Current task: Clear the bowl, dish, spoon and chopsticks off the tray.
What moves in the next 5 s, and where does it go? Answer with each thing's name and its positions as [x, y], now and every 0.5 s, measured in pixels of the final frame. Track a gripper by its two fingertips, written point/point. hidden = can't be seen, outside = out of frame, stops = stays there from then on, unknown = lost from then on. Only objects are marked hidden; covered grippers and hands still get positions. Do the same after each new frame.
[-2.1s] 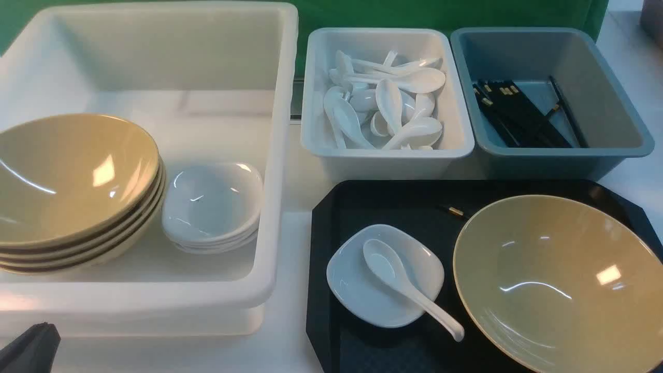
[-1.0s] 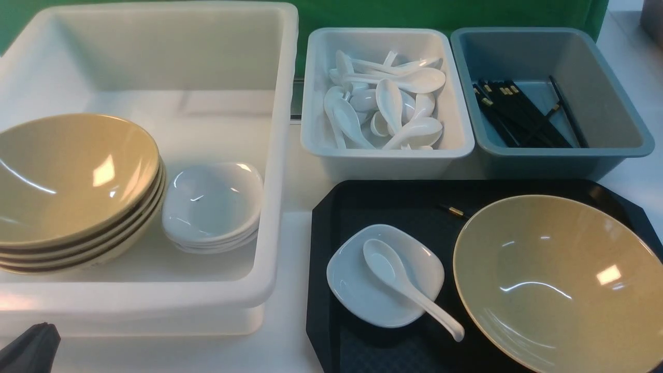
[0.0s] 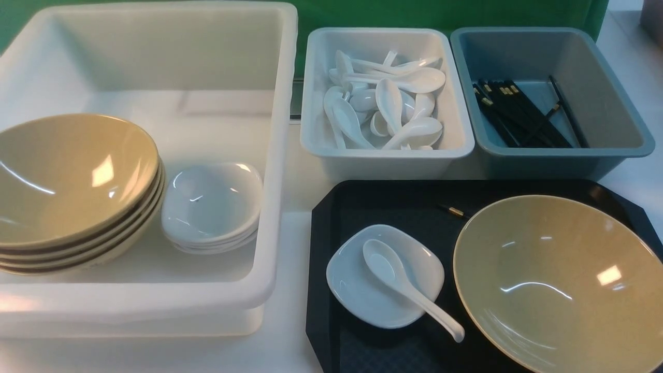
white soup spoon: [404, 284] [404, 284] [404, 284] [404, 286] [405, 291] [397, 295] [400, 289] [400, 289] [349, 276] [357, 208] [379, 83]
robot's left gripper: outside outside [310, 189]/[310, 189] [393, 236]/[408, 245] [363, 264]/[392, 284] [376, 271]/[380, 273] [394, 234]/[394, 234] [392, 258]/[420, 275] [395, 275]/[402, 280] [414, 223]/[421, 227] [451, 12]/[459, 14]
robot's right gripper: outside outside outside [662, 276]/outside stops

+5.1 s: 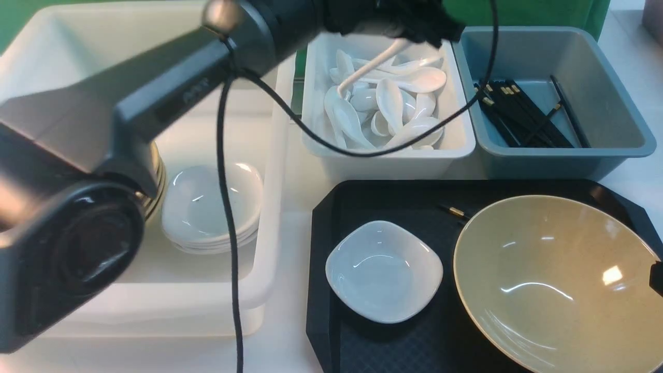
white soup spoon: [383, 58] [383, 88] [383, 117] hidden hidden hidden [383, 123] stops
small white dish: [383, 271] [383, 271] [383, 271] [394, 242] [400, 192] [276, 154] [193, 157] [204, 180] [203, 180] [202, 185] [202, 186]
robot's left gripper: [443, 13]/[453, 17] [380, 103]/[413, 118] [367, 208]/[391, 233] [374, 245]/[382, 254] [385, 156]/[386, 157] outside [166, 133]/[168, 134] [169, 136]/[199, 145] [174, 91]/[176, 92] [192, 137]/[192, 137] [213, 127]/[213, 127]
robot's right gripper: [660, 272]/outside [660, 272]/outside [660, 272]/outside [648, 276]/[654, 274] stops

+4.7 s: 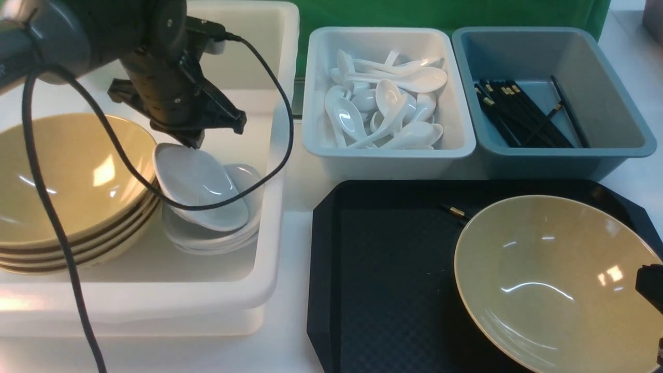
small white dish: [201, 188] [202, 184] [201, 184] [210, 168] [214, 174] [212, 187] [213, 190] [213, 192] [210, 193] [208, 195] [206, 197]
robot's left gripper: [202, 140]/[202, 140] [195, 112]/[203, 116] [181, 145]/[204, 163] [200, 125]/[201, 126] [213, 156]/[214, 157] [202, 142]/[227, 156] [197, 164]/[199, 165] [198, 202]/[198, 202] [201, 90]/[201, 90] [157, 145]/[158, 146] [121, 52]/[122, 52]
robot's right gripper: [644, 276]/[653, 273] [644, 274]/[655, 271] [643, 274]/[656, 270] [643, 274]/[656, 270] [642, 274]/[657, 270] [642, 273]/[657, 269] [642, 273]/[658, 269] [642, 273]/[658, 269] [642, 273]/[658, 269] [641, 273]/[658, 269] [633, 290]/[650, 285]

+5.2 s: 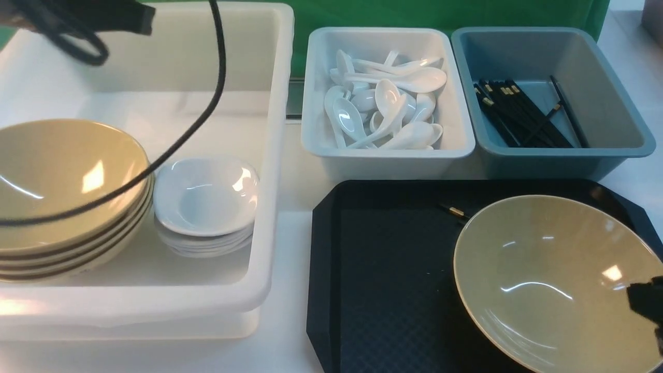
large tan bowl: [565, 287] [565, 287] [471, 238] [294, 146] [105, 120] [54, 161] [56, 176] stops
black chopstick with gold band: [528, 247] [528, 247] [528, 247] [528, 247] [528, 247] [528, 247] [528, 247] [528, 246] [527, 245] [515, 255] [495, 276]
black chopstick with gold band: hidden hidden hidden [551, 275] [551, 275] [551, 275] [551, 275] [551, 275] [551, 275] [542, 286] [524, 309]
robot's left gripper: [112, 6]/[112, 6] [65, 134]/[66, 134] [6, 195]/[7, 196] [58, 250]/[59, 250] [150, 345]/[150, 346] [151, 344]/[151, 345] [142, 333]/[142, 334] [123, 313]/[124, 314] [121, 307]/[121, 307] stops
robot's right gripper: [632, 297]/[654, 290] [623, 284]/outside [623, 258]/[635, 257] [486, 23]/[491, 23] [155, 41]/[161, 39] [92, 96]/[130, 86] outside [526, 270]/[548, 245] [496, 276]/[521, 246] [506, 266]/[533, 246] [496, 268]/[502, 262]

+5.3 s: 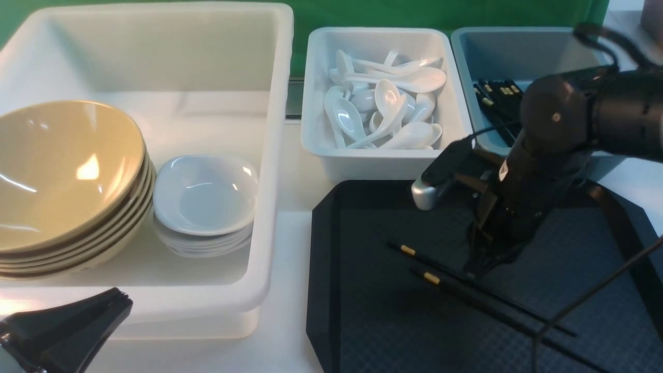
black chopstick with gold band: [482, 289] [480, 294] [480, 297] [512, 164] [538, 38] [508, 75] stops
black chopstick with gold band: [512, 323] [495, 335] [492, 337] [492, 337] [492, 337] [492, 337] [492, 337] [480, 250] [509, 188] [539, 126] [560, 106]
robot's right gripper: [476, 270]/[477, 268] [471, 280]/[477, 272] [448, 287]/[451, 283] [478, 115]/[481, 109] outside [471, 178]/[493, 161] [478, 349]/[489, 323] [460, 243]/[463, 237] [557, 1]/outside [482, 17]/[492, 15] [437, 54]/[439, 53]

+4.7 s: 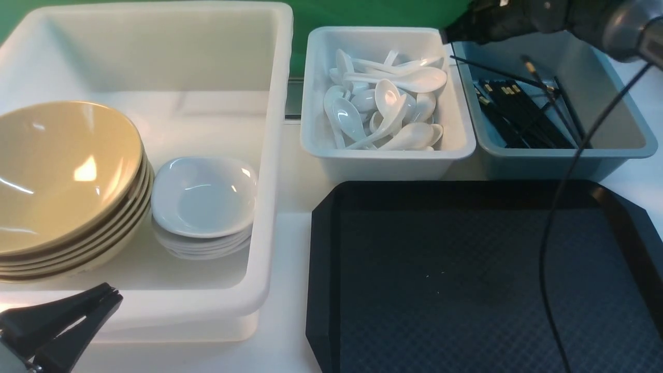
black chopstick with gold band: [509, 74] [510, 75] [512, 79] [514, 83] [516, 88] [528, 114] [531, 120] stops
black chopstick with gold band: [551, 102] [567, 109] stops
robot's right gripper: [465, 28]/[468, 28] [433, 47]/[435, 46] [442, 64]/[444, 64] [468, 49]/[470, 48] [464, 79]/[466, 78] [487, 94]/[490, 93] [529, 29]/[532, 28] outside outside outside outside

